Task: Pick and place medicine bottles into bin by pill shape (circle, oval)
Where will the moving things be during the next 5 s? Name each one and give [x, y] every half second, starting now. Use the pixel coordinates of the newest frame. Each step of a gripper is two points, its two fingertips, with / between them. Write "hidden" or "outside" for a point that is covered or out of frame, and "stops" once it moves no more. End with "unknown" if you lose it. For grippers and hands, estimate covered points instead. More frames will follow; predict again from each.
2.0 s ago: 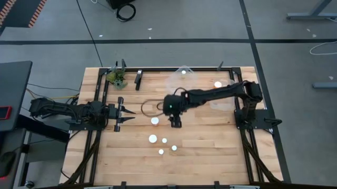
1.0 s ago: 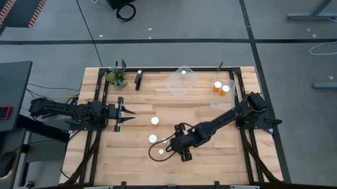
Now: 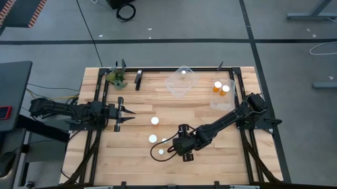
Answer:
right gripper: [179, 138]/[181, 149] [179, 141]/[181, 152] [176, 142]/[178, 153] [173, 142]/[176, 153] [173, 144]/[175, 152] [175, 143]/[176, 149] [180, 128]/[181, 133] [181, 106]/[181, 111] [185, 84]/[184, 89] [189, 75]/[188, 79] [191, 76]/[189, 81]

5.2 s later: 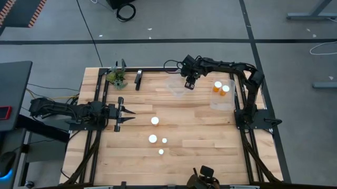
right gripper: [192, 77]/[190, 82] [192, 77]/[190, 82] [191, 74]/[188, 84] [185, 76]/[183, 87] [177, 90]/[177, 101] [173, 111]/[176, 122] [170, 118]/[172, 129] [165, 117]/[167, 128] [160, 116]/[162, 127] [156, 115]/[159, 125] [155, 116]/[159, 126]

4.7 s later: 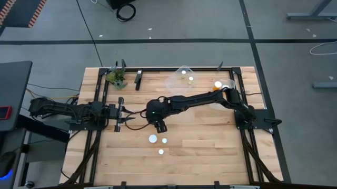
right gripper: [155, 114]/[158, 125] [155, 117]/[159, 126] [155, 117]/[158, 125] [157, 116]/[159, 123] [162, 112]/[163, 119] [173, 106]/[173, 113] [194, 100]/[192, 107] [213, 93]/[209, 100] [219, 91]/[215, 97] [220, 93]/[216, 99] [220, 94]/[216, 100]

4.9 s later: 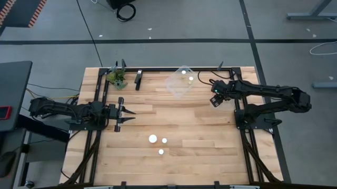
right gripper: [220, 94]/[216, 100] [221, 93]/[215, 101] [221, 91]/[214, 101] [220, 92]/[214, 102] [215, 94]/[209, 104] [208, 97]/[202, 107] [198, 101]/[193, 112] [180, 112]/[176, 123] [170, 126]/[169, 137] [164, 134]/[165, 145] [164, 136]/[165, 145]

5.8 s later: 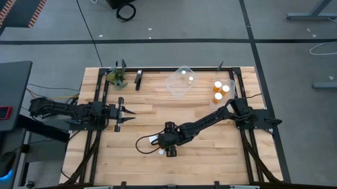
right gripper: [164, 138]/[165, 144] [165, 135]/[166, 141] [166, 125]/[166, 130] [168, 109]/[167, 114] [174, 88]/[172, 93] [177, 83]/[175, 88] [179, 83]/[177, 88] [179, 82]/[176, 90] [177, 82]/[173, 92] [170, 83]/[166, 94] [163, 91]/[162, 102]

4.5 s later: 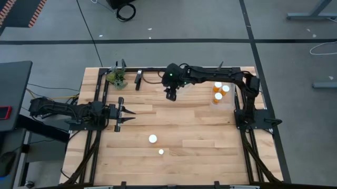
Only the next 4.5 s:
right gripper: [170, 83]/[166, 94] [163, 91]/[162, 102] [162, 107]/[162, 118] [162, 126]/[163, 138] [160, 136]/[162, 148] [159, 143]/[162, 154] [159, 146]/[163, 156] [160, 146]/[163, 156] [160, 148]/[163, 155] [161, 149]/[162, 154]

